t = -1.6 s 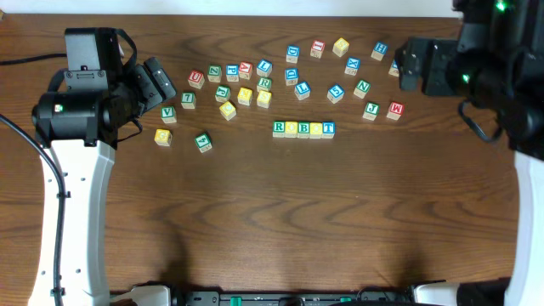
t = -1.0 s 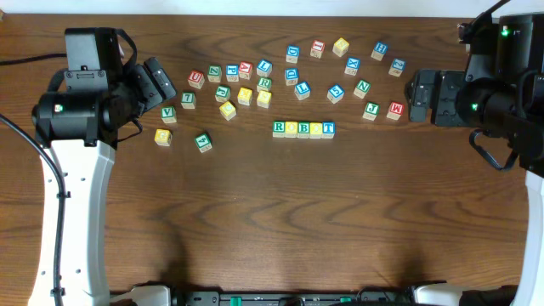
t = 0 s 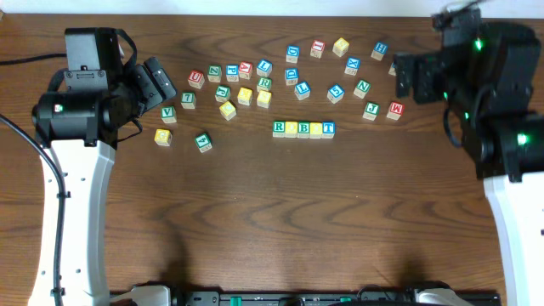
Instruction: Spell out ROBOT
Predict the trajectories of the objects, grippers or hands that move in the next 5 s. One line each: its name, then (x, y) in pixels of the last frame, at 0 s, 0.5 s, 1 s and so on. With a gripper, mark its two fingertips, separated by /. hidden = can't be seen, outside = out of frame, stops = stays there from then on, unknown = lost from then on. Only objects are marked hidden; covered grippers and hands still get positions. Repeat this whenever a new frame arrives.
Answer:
robot's left gripper: (119, 102)/(162, 81) (119, 102)/(162, 81) (119, 102)/(162, 81) (119, 102)/(162, 81) (119, 102)/(162, 81) (119, 102)/(162, 81) (119, 102)/(162, 81) (117, 104)/(161, 82) (88, 116)/(137, 95) (103, 149)/(155, 141) (115, 175)/(163, 167)
robot's right gripper: (395, 57)/(451, 47) (401, 112)/(454, 107) (392, 157)/(441, 153) (389, 169)/(437, 165) (388, 175)/(435, 171) stops

